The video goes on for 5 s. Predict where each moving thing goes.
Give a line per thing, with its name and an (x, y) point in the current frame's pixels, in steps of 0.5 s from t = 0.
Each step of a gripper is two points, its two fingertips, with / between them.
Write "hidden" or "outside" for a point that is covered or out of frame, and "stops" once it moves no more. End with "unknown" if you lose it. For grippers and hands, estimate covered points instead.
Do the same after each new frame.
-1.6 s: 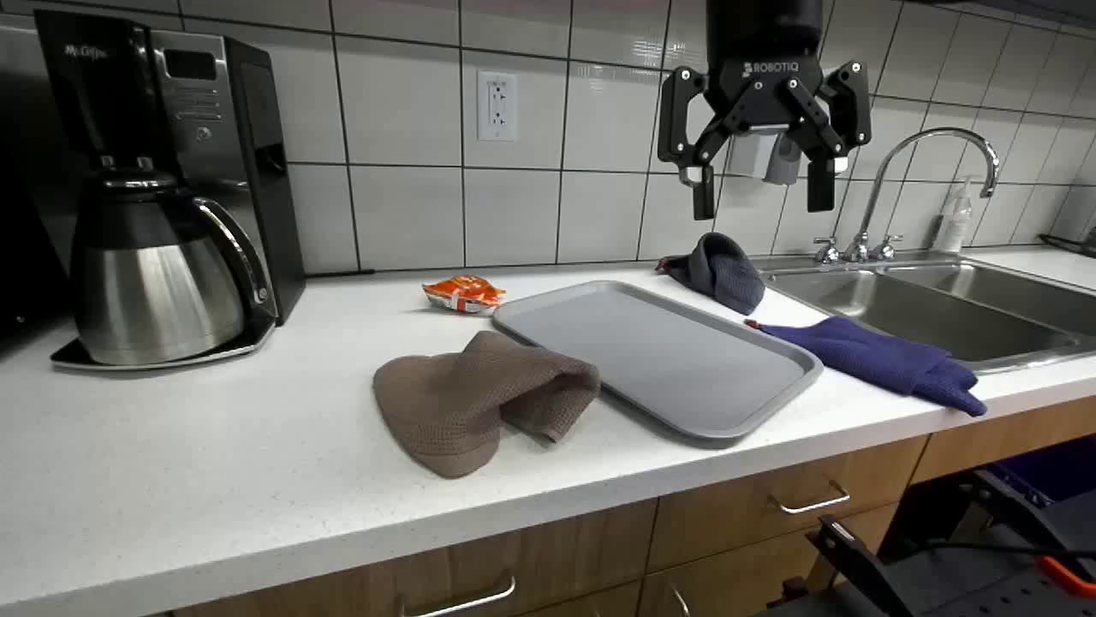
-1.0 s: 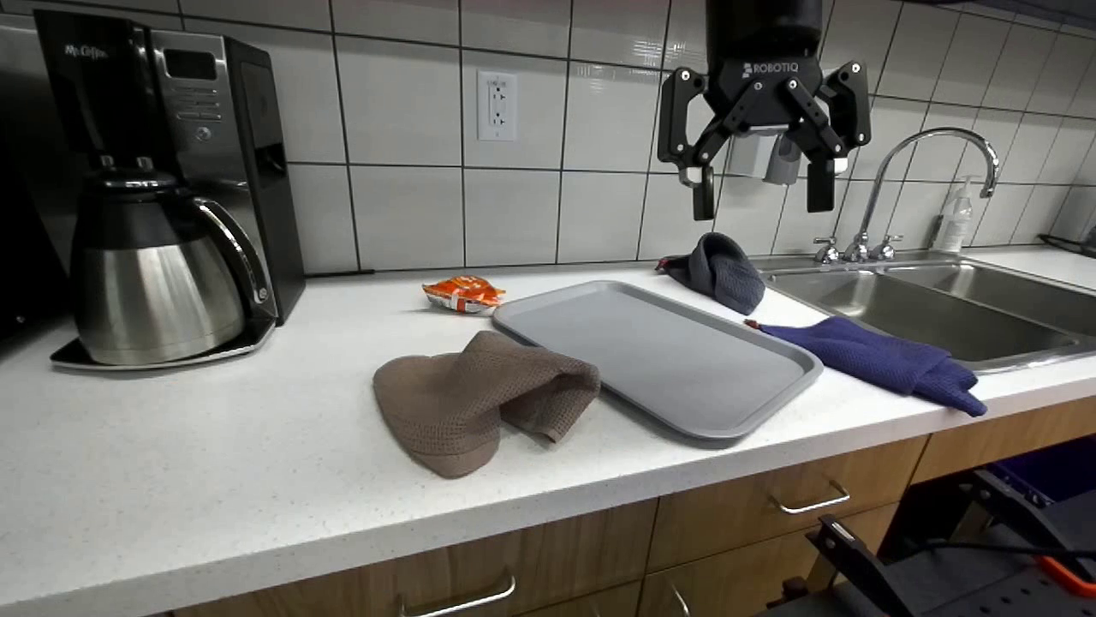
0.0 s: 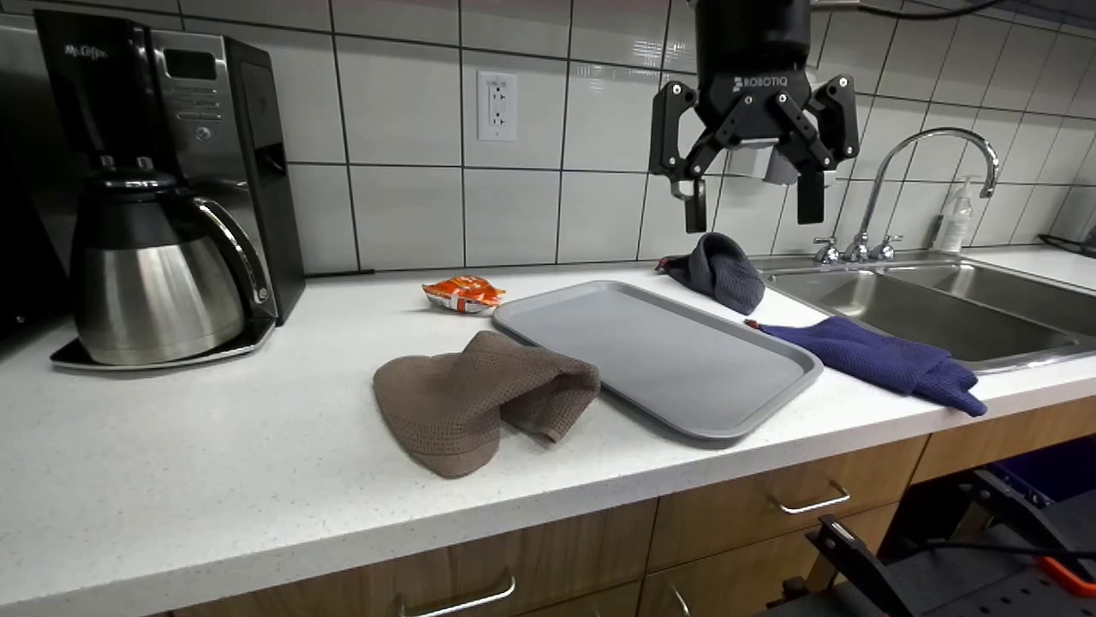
gripper: (802, 223)/(701, 231) (755, 252)/(663, 258) (706, 286)/(620, 288) (666, 315)/(582, 317) (636, 339)/(554, 343) (610, 347)/(532, 355) (585, 348)/(511, 362) (561, 350)/(489, 368) (544, 356)/(477, 377) (537, 369)/(475, 390) (514, 385)/(488, 394)

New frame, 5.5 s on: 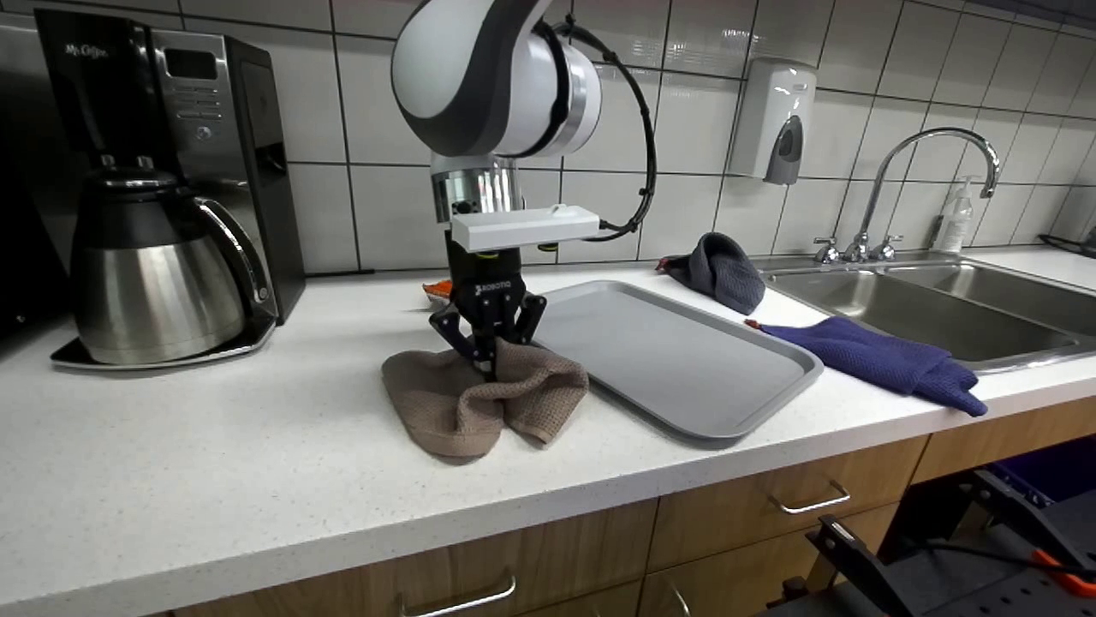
brown towel: (483, 396) (494, 379) (529, 329) (588, 255) (641, 220) (656, 233) (641, 263) (623, 290) (612, 308) (608, 322) (605, 336)
gripper: (504, 386)/(496, 389) (514, 358)/(507, 360) (543, 300)/(535, 301) (586, 232)/(578, 233) (642, 198)/(633, 199) (660, 214)/(652, 214) (640, 246)/(633, 246) (622, 269)/(615, 270) (615, 292)/(608, 292) (626, 295)/(594, 298) (647, 271)/(584, 278)

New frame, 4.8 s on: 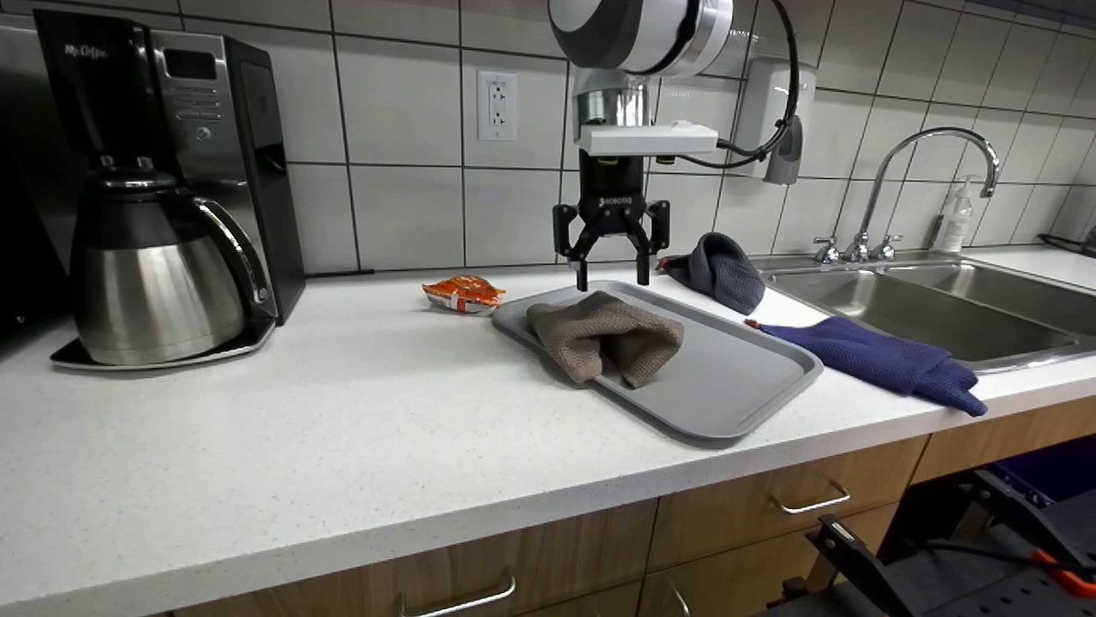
gripper: (639, 285)/(586, 291) (664, 254)/(598, 262) (705, 246)/(632, 255) (765, 242)/(688, 252) (845, 234)/(772, 244) (893, 235)/(827, 243) (893, 235)/(827, 243) (895, 237)/(829, 245) (913, 246)/(854, 252) (913, 274)/(862, 282) (899, 308)/(852, 319)

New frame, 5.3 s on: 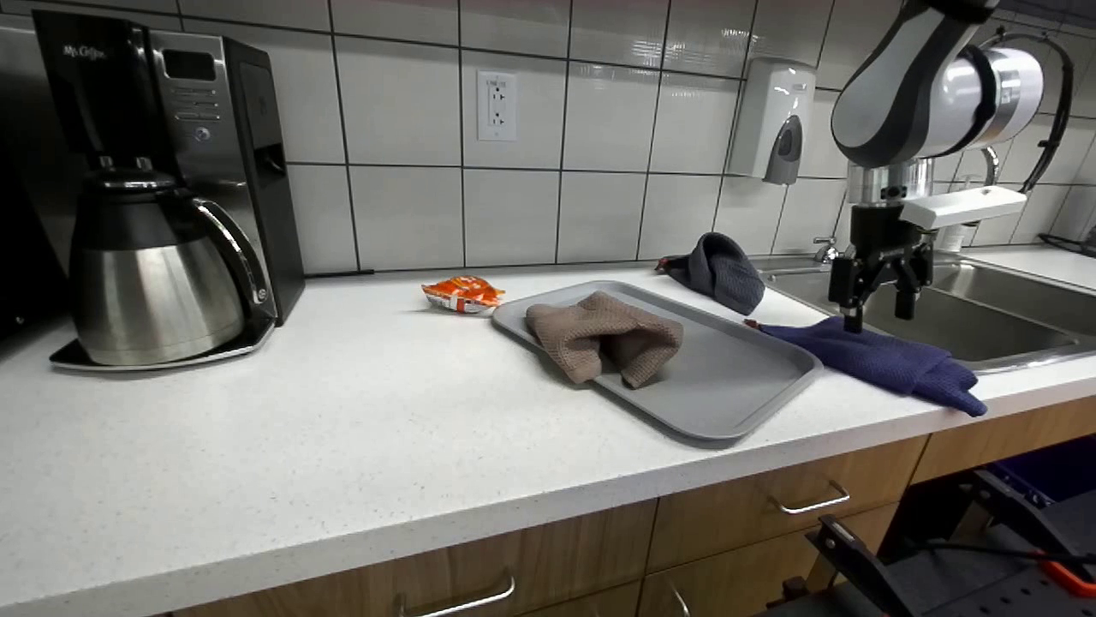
navy blue towel: (877, 360) (877, 360) (878, 361) (883, 362) (892, 363) (895, 361) (900, 339) (902, 315) (877, 284) (840, 268) (801, 257)
gripper: (901, 318)/(857, 332) (907, 333)/(865, 349) (910, 346)/(868, 363) (904, 356)/(875, 368) (891, 362)/(887, 364) (894, 358)/(891, 359) (905, 318)/(901, 319) (910, 277)/(907, 278) (888, 238)/(884, 239) (849, 219)/(845, 220) (811, 202)/(808, 203)

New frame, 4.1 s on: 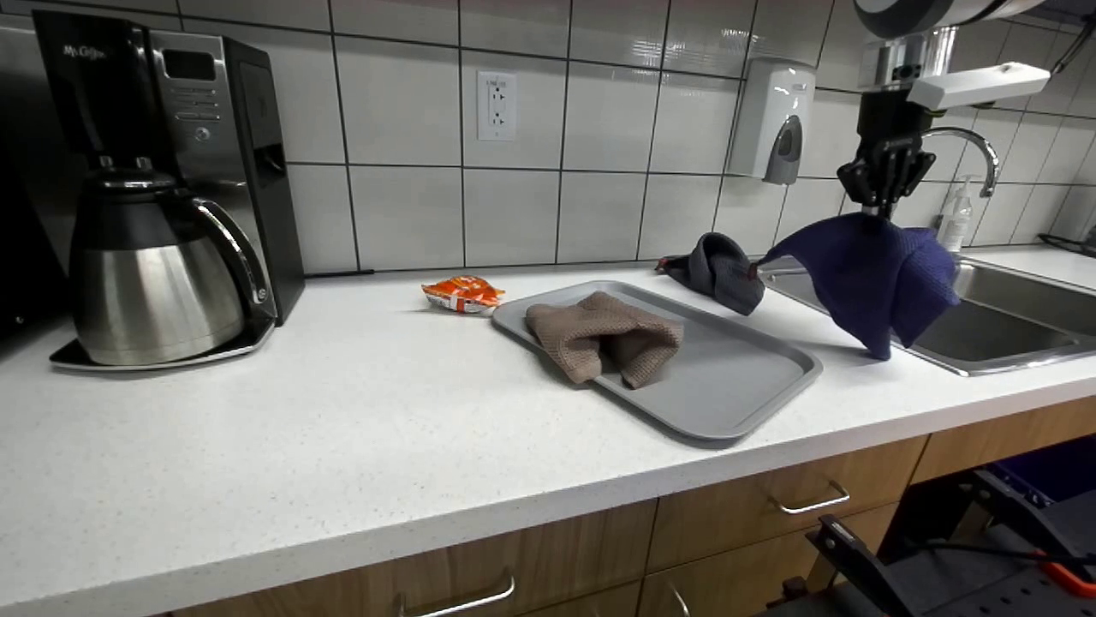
navy blue towel: (868, 276) (830, 265) (791, 254) (754, 244) (743, 261) (748, 286) (750, 307) (741, 323) (728, 331) (717, 338) (717, 340)
gripper: (877, 230)/(874, 231) (839, 216)/(836, 217) (802, 198)/(799, 199) (766, 191)/(763, 192) (744, 202)/(742, 203) (753, 232)/(750, 233) (752, 256)/(749, 258) (740, 272)/(737, 273) (725, 285)/(722, 286) (713, 300)/(709, 301) (723, 295)/(694, 303)

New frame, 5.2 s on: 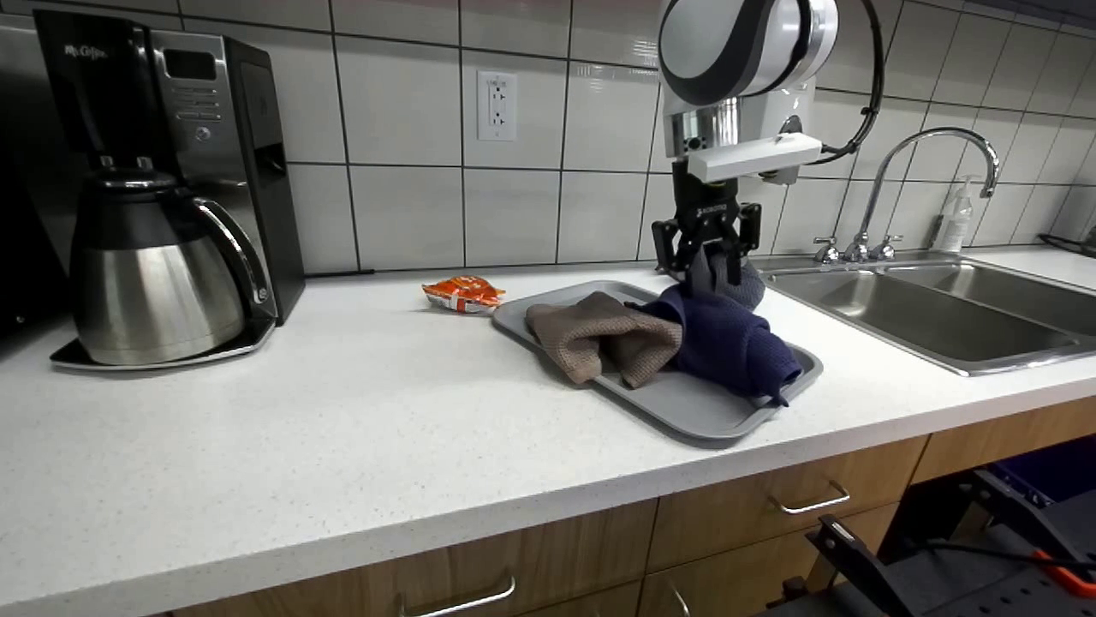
gripper: (731, 285)/(690, 296) (750, 260)/(694, 274) (775, 248)/(717, 259) (807, 239)/(749, 249) (805, 232)/(749, 240) (797, 239)/(744, 247) (788, 235)/(739, 244) (772, 239)/(726, 248) (758, 245)/(715, 254) (749, 254)/(706, 263) (741, 263)/(709, 270)

